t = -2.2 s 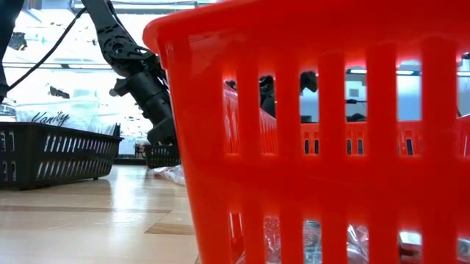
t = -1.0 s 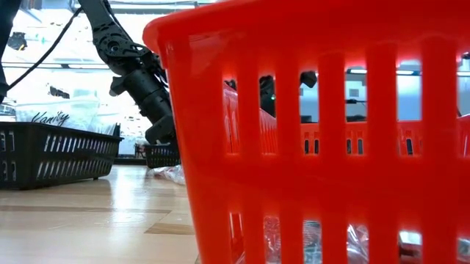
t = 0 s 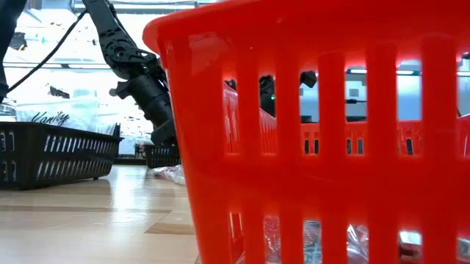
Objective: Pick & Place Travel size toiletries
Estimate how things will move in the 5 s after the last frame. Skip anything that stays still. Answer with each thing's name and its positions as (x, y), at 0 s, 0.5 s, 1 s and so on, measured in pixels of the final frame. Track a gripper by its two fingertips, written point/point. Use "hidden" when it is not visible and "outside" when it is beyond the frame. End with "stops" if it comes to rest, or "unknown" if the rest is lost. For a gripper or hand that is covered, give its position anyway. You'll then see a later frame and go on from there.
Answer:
left gripper: (196, 172)/(205, 169) (196, 172)/(205, 169) (196, 172)/(205, 169) (196, 172)/(205, 169) (196, 172)/(204, 169) (195, 172)/(204, 169) (195, 171)/(204, 169) (195, 171)/(204, 169) (199, 156)/(207, 153) (211, 98)/(216, 93) (217, 71)/(221, 65)
right gripper: (226, 165)/(234, 169) (226, 165)/(234, 169) (226, 165)/(234, 169) (226, 165)/(234, 169) (226, 165)/(234, 169) (226, 165)/(234, 169) (223, 159)/(232, 164) (219, 153)/(231, 159) (219, 145)/(231, 151) (235, 95)/(245, 102) (245, 59)/(254, 66)

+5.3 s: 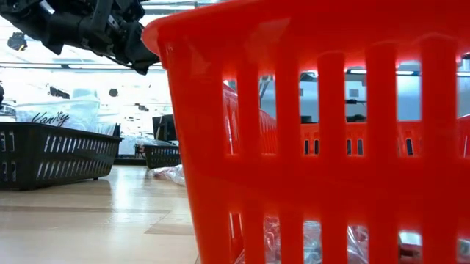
left gripper: (218, 76)/(222, 70) (224, 51)/(227, 45) (227, 38)/(230, 32) (228, 35)/(231, 29) (228, 35)/(231, 29) (228, 35)/(231, 29) (228, 35)/(231, 29) (228, 36)/(231, 30) (227, 40)/(229, 34) (225, 54)/(228, 48) (226, 73)/(230, 67)
right gripper: (245, 51)/(254, 59) (242, 44)/(250, 51) (237, 38)/(245, 45) (235, 36)/(242, 43) (234, 35)/(242, 43) (234, 35)/(242, 43) (234, 35)/(242, 43) (234, 35)/(242, 43) (238, 37)/(245, 45) (244, 41)/(251, 48) (246, 44)/(253, 51)

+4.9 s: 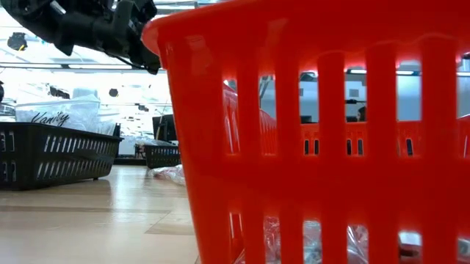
left gripper: (224, 72)/(228, 66) (232, 76)/(236, 70) (231, 81)/(234, 76) (231, 79)/(235, 73) (231, 80)/(235, 74) (232, 85)/(235, 79) (232, 87)/(235, 81) (231, 86)/(235, 80) (231, 86)/(235, 80) (232, 89)/(236, 83) (234, 103)/(239, 97)

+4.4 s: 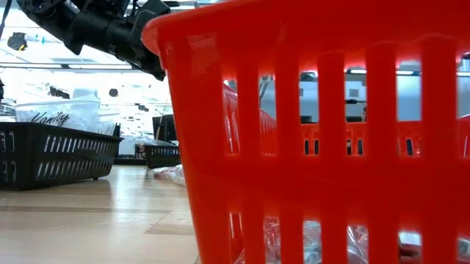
blue toiletry packet in clear wrap: hidden hidden hidden hidden hidden hidden hidden hidden hidden (167, 125) (162, 138)
left gripper: (231, 86)/(235, 80) (234, 100)/(238, 94) (236, 114)/(241, 109) (239, 128)/(244, 123) (238, 146)/(243, 141) (239, 160)/(245, 156) (239, 162)/(244, 158) (237, 156)/(243, 152) (211, 100)/(218, 96) (178, 132)/(185, 129) (175, 145)/(186, 143)

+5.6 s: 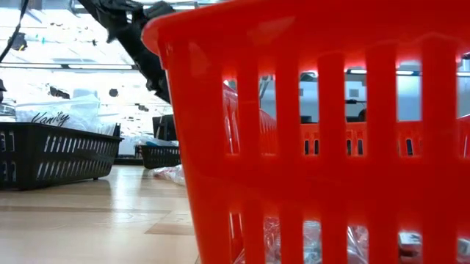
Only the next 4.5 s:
left gripper: (182, 117)/(201, 111) (201, 85)/(218, 76) (214, 107)/(232, 95) (211, 129)/(229, 119) (208, 151)/(225, 142) (205, 169)/(221, 162) (204, 172)/(213, 168) stops
right gripper: (253, 44)/(261, 51) (253, 44)/(261, 51) (253, 48)/(261, 55) (248, 73)/(257, 81) (243, 99)/(253, 106) (239, 120)/(250, 128) (238, 124)/(250, 131) (235, 148)/(247, 154) (232, 163)/(242, 168) (231, 165)/(239, 169)

